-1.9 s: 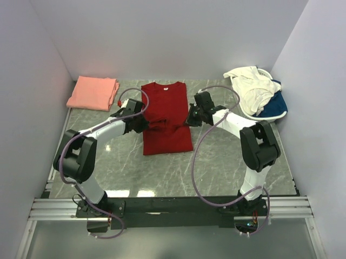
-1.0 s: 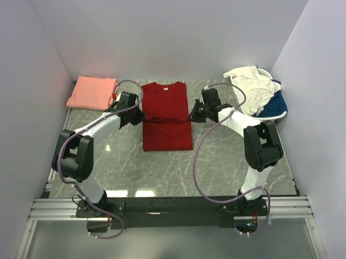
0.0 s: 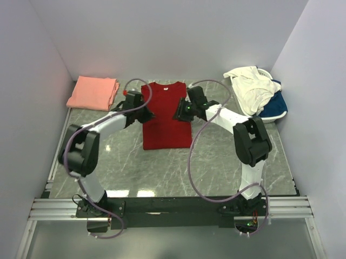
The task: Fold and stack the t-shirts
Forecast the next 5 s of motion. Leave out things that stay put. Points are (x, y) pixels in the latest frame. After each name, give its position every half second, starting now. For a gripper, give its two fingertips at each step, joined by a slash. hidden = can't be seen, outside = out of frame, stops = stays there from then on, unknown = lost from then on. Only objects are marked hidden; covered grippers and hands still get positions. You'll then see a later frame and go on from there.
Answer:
dark red t-shirt: (166, 116) (166, 116) (166, 116) (166, 116) (166, 116) (166, 116) (166, 116) (166, 116) (166, 119) (167, 129) (167, 138)
robot's left gripper: (154, 116)/(154, 116) (159, 117)/(159, 117) (154, 117)/(154, 117) (145, 119)/(145, 119) (143, 122)/(144, 120) (148, 145)/(149, 145) (140, 148)/(143, 145) (141, 148)/(145, 145) (145, 147)/(145, 147) (141, 156)/(141, 156) (140, 165)/(140, 165)
robot's right gripper: (173, 118)/(178, 119) (167, 117)/(170, 118) (180, 114)/(182, 116) (183, 115)/(185, 118) (187, 118)/(189, 120) (185, 141)/(188, 143) (190, 144)/(194, 146) (188, 144)/(192, 146) (189, 146)/(189, 146) (193, 160)/(193, 160) (197, 169)/(197, 169)

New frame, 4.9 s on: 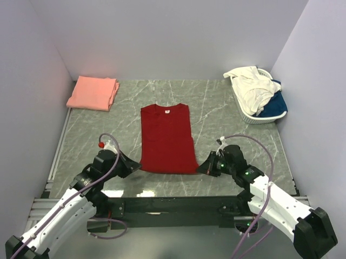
dark red t-shirt: (167, 140) (167, 131) (165, 124) (165, 115) (165, 113) (165, 113) (165, 113) (153, 109) (123, 97) (106, 90) (102, 86)
robot's left gripper: (140, 165)/(140, 165) (142, 143)/(142, 143) (141, 115)/(141, 115) (145, 97)/(146, 96) (135, 99)/(143, 92) (140, 110)/(150, 104) (148, 111)/(149, 111) (134, 102)/(134, 102) (104, 87)/(104, 87) (95, 73)/(95, 73) (93, 68)/(93, 68)
robot's right gripper: (197, 170)/(197, 170) (194, 144)/(194, 144) (189, 119)/(189, 119) (189, 100)/(189, 101) (193, 101)/(198, 105) (186, 113)/(192, 116) (185, 118)/(192, 121) (179, 131)/(185, 133) (179, 146)/(186, 147) (182, 146)/(189, 147) (182, 146)/(190, 147)

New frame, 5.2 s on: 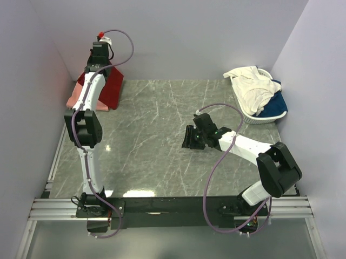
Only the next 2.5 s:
dark red t-shirt: (102, 85) (99, 84) (94, 91) stops
robot's left gripper: (93, 66)/(93, 66) (88, 65)/(88, 65) (70, 71)/(82, 70) (84, 79)/(101, 72) (136, 114)/(154, 111) (151, 136)/(168, 135)
robot's right gripper: (182, 146)/(189, 147) (183, 147)/(190, 148) (182, 146)/(191, 147) (182, 140)/(194, 141) (187, 137)/(201, 138) (194, 137)/(208, 139)

